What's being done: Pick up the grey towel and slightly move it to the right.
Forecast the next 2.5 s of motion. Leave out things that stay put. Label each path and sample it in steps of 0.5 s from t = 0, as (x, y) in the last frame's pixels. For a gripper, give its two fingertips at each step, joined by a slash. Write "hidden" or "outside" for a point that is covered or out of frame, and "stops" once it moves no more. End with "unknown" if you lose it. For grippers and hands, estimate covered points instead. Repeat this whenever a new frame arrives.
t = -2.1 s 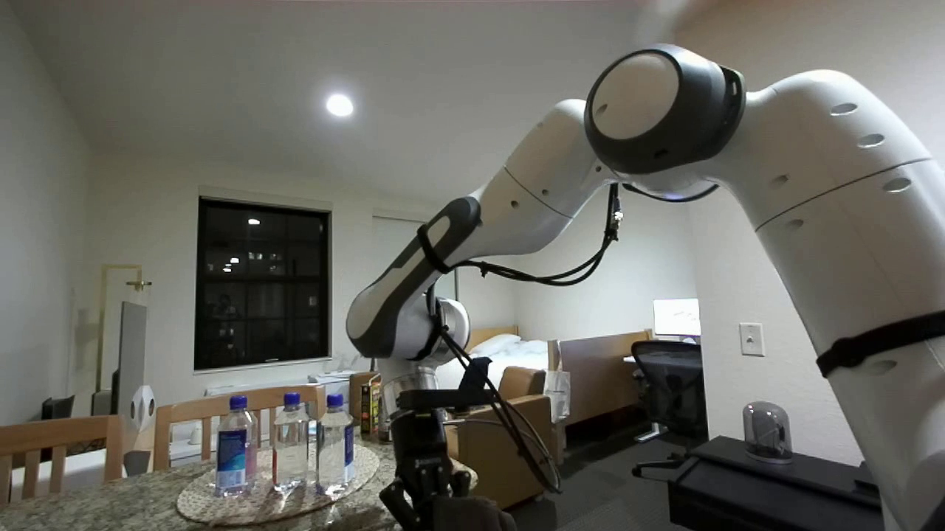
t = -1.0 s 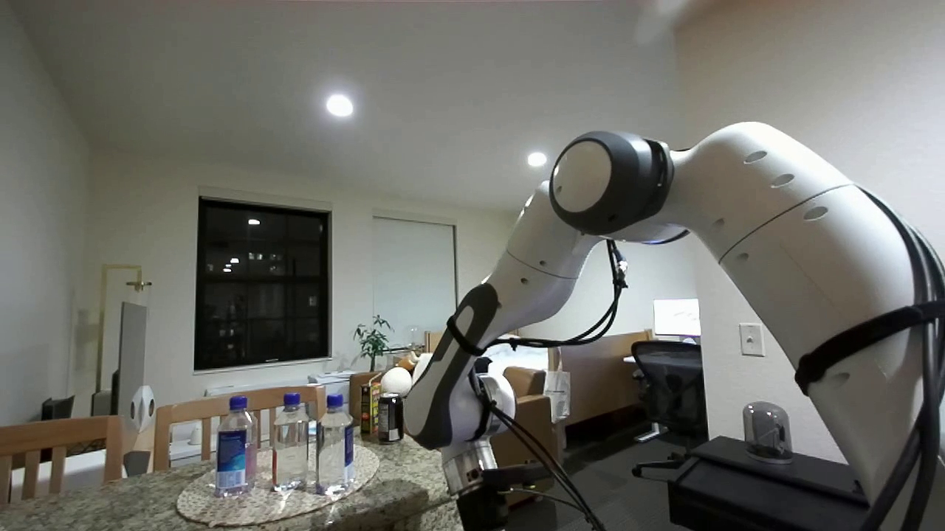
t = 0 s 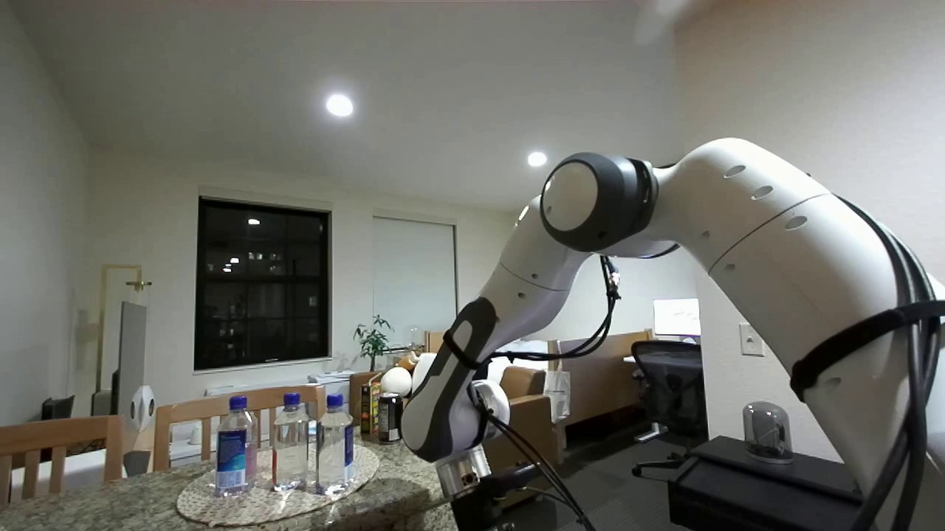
gripper: outside outside (487, 502)/(460, 520) (467, 479)/(439, 489) (443, 484)/(411, 499) (410, 507)/(365, 530)

